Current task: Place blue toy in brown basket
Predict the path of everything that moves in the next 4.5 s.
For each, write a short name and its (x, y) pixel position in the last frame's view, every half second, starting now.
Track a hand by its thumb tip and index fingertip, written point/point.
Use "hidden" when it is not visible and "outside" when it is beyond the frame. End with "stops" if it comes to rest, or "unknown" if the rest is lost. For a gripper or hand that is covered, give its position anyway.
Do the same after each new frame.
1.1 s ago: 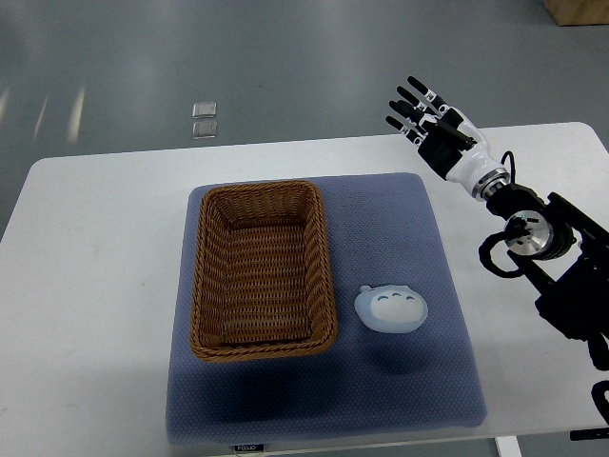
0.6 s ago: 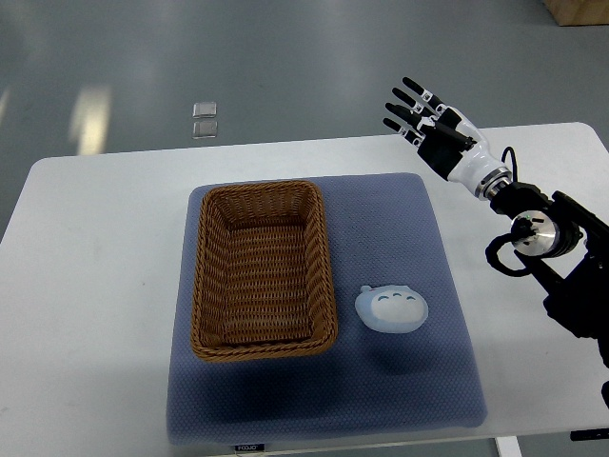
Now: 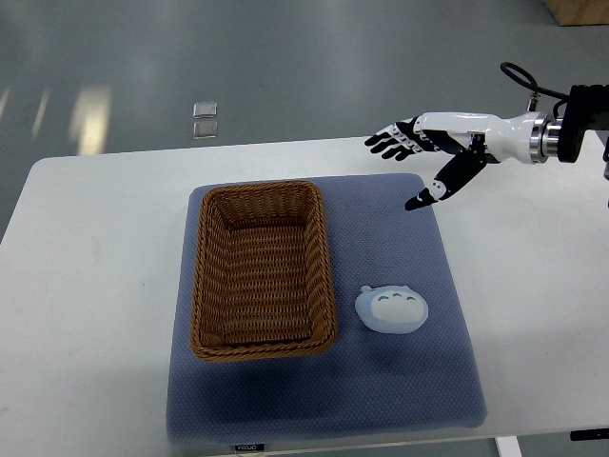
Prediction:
light blue plush toy: (391, 308) (391, 308) (391, 308) (391, 309) (392, 310) (401, 254) (324, 189) (238, 242) (241, 266) (243, 275)
black and white five-fingered robot hand: (407, 207)/(366, 143) (431, 286)/(372, 230) (414, 325)/(362, 269) (403, 332)/(358, 280) (394, 332)/(361, 298) (397, 263)/(382, 235) (322, 197)/(304, 166) (234, 249)/(216, 221) (241, 280)/(210, 242) (244, 273)/(207, 229)

